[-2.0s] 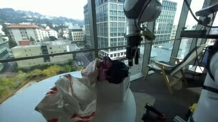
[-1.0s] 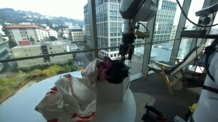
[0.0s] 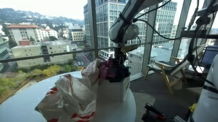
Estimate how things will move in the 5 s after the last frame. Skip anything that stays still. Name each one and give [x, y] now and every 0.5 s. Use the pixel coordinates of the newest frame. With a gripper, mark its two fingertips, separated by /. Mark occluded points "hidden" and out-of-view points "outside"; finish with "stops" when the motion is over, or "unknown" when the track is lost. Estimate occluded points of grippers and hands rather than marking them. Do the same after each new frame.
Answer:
dark navy garment: [119, 73] [120, 66] [121, 60] [123, 52] [122, 40] [120, 27] [98, 30] [76, 36] [61, 42] [70, 46] [79, 63]
magenta pink garment: [107, 69] [106, 68] [106, 68] [107, 67] [107, 68] [114, 75] [115, 77] [114, 78] stops
peach cloth: [90, 73] [90, 73] [90, 74] [90, 74] [90, 74] [91, 75] [90, 77] stops
off-white cloth: [95, 67] [95, 68] [94, 68] [94, 68] [94, 69] [96, 70] [97, 71] [97, 72] stops
gripper: [122, 67]/[118, 69] [121, 66]/[121, 66] [123, 55]/[122, 55] [125, 34]/[125, 35] [125, 12]/[124, 13] outside outside outside outside [68, 10]/[66, 10] [78, 34]/[77, 34]

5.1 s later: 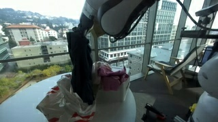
dark navy garment: [81, 67] [84, 78] [87, 88] [88, 93] [88, 97] [78, 100] [78, 103] stops
white and red plastic bag: [67, 100] [68, 100] [68, 101] [68, 101] [68, 101] [61, 101] [59, 102] [60, 101] stops
gripper: [80, 38]/[79, 38] [77, 62]/[76, 63] [90, 72]/[89, 73] [94, 79]/[94, 80] [86, 88]/[86, 89] [66, 96]/[65, 97] [65, 103]/[65, 104] [64, 100]/[64, 101] [66, 97]/[64, 101] [75, 81]/[70, 89] [88, 63]/[82, 69]

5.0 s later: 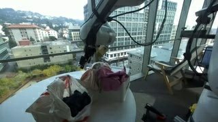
magenta pink garment: [113, 78] [113, 78] [113, 78] [113, 78] [113, 79] [113, 78] [111, 67] [103, 51] [87, 46] [71, 55] [83, 68]
peach cloth: [90, 80] [90, 80] [90, 80] [90, 80] [90, 80] [90, 80] [90, 80] [90, 80] [89, 81] [86, 85] [88, 85]
gripper: [88, 63]/[82, 69] [107, 61]/[102, 66] [113, 66]/[108, 72] [118, 70]/[113, 76] [119, 74]/[115, 78] [118, 72]/[118, 73] [115, 56]/[114, 56] [107, 36]/[107, 36] [85, 27]/[84, 27] [74, 33]/[73, 33] [85, 47]/[84, 48]

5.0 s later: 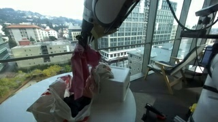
magenta pink garment: [83, 68] [87, 79] [82, 85] [78, 93] [75, 98] [77, 99] [78, 100] stops
gripper: [85, 47]/[84, 48] [88, 60]/[88, 60] [79, 71]/[79, 72] [77, 87]/[76, 87] [68, 94]/[68, 95] [69, 98]/[69, 98] [75, 103]/[75, 103] [74, 94]/[73, 100] [83, 73]/[79, 81] [87, 69]/[88, 78] [89, 70]/[90, 79]

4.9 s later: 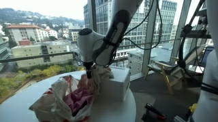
peach cloth: [87, 84] [87, 84] [87, 84] [88, 81] [94, 66] [107, 54] [111, 60] [110, 64] [110, 65] stops
off-white cloth: [102, 77] [102, 77] [102, 77] [102, 75] [101, 69] [107, 62] [108, 66] [108, 69] stops
gripper: [88, 69]/[89, 78] [89, 73]/[90, 81] [90, 75]/[90, 78] [89, 73]/[89, 73] [92, 56]/[92, 56] [105, 41]/[105, 42] [108, 47]/[108, 48] [107, 54]/[105, 56] [108, 55]/[102, 60] [112, 56]/[105, 62] [116, 56]/[108, 61]

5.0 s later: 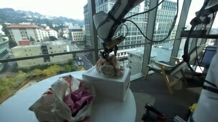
peach cloth: [110, 66] [110, 66] [109, 66] [109, 66] [109, 67] [109, 62] [110, 56] [108, 50] [100, 44] [90, 47] [82, 58]
gripper: [116, 56]/[108, 61] [119, 56]/[111, 61] [118, 55]/[110, 60] [116, 58]/[109, 62] [114, 60]/[110, 63] [112, 58]/[111, 58] [113, 45]/[112, 46] [113, 31]/[112, 32] [106, 22]/[105, 22] [92, 27]/[91, 27] [80, 51]/[79, 51]

